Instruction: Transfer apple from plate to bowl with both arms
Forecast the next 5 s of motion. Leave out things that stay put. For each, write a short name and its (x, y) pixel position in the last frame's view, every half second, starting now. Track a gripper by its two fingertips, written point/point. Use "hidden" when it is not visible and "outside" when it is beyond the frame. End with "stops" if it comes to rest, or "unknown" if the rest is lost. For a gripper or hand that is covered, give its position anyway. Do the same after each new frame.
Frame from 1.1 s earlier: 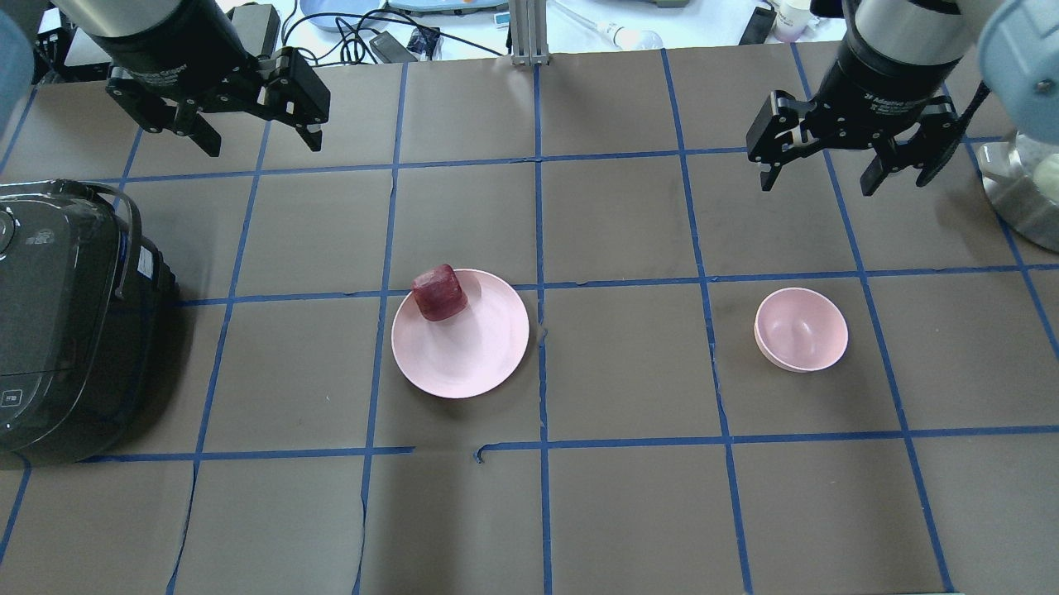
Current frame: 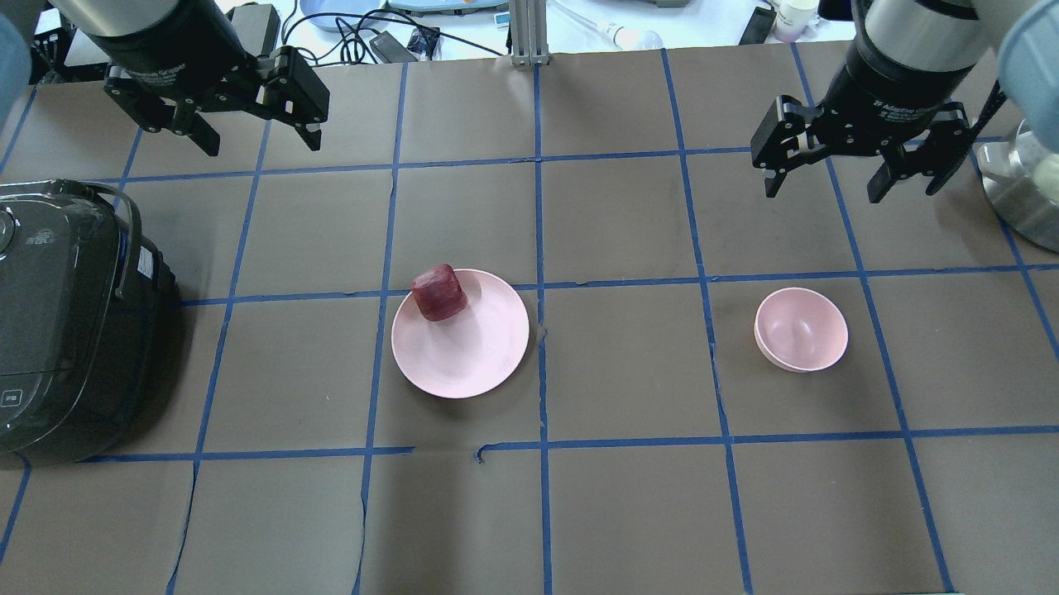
robot's left gripper: (222, 149)/(314, 143) (223, 149)/(315, 143) (221, 149)/(314, 143) (221, 149)/(314, 143) (220, 148)/(313, 142) (225, 156)/(317, 150) (271, 185)/(356, 181) (330, 254)/(402, 242) (374, 294)/(436, 269) (403, 301)/(459, 275) (409, 308)/(463, 283)
robot's right gripper: (772, 188)/(866, 193) (771, 187)/(865, 193) (771, 187)/(865, 192) (771, 186)/(865, 192) (771, 188)/(865, 193) (769, 187)/(861, 192) (774, 199)/(862, 202) (830, 235)/(905, 241) (803, 308)/(866, 313) (797, 331)/(846, 334) (817, 324)/(822, 324)

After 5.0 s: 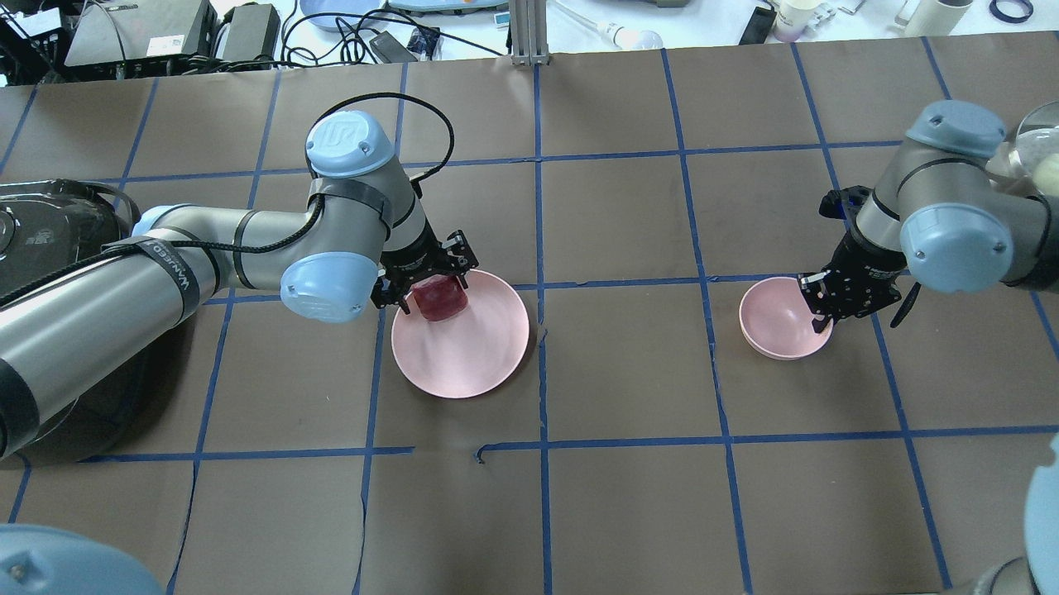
red apple: (439, 296) (439, 291) (458, 270) (506, 265) (567, 285) (617, 317) (620, 335) (610, 341) stops
small pink bowl: (786, 317) (740, 275) (657, 292) (615, 321) (612, 336) stops
robot's left gripper: (409, 308)/(463, 283) (419, 303)/(459, 284) (427, 272)/(469, 255) (481, 265)/(525, 243) (545, 300)/(584, 268) (594, 332)/(628, 297) (601, 351)/(633, 318) (585, 337)/(632, 294) (512, 269)/(577, 235) (381, 219)/(467, 210) (308, 172)/(397, 170)
robot's right gripper: (817, 324)/(822, 324) (778, 279)/(781, 280) (675, 300)/(679, 301) (649, 336)/(653, 337) (642, 321)/(680, 325) (728, 272)/(794, 277) (765, 245)/(837, 248) (788, 207)/(868, 210) (782, 157)/(873, 156) (746, 161)/(838, 154) (747, 161)/(838, 154)

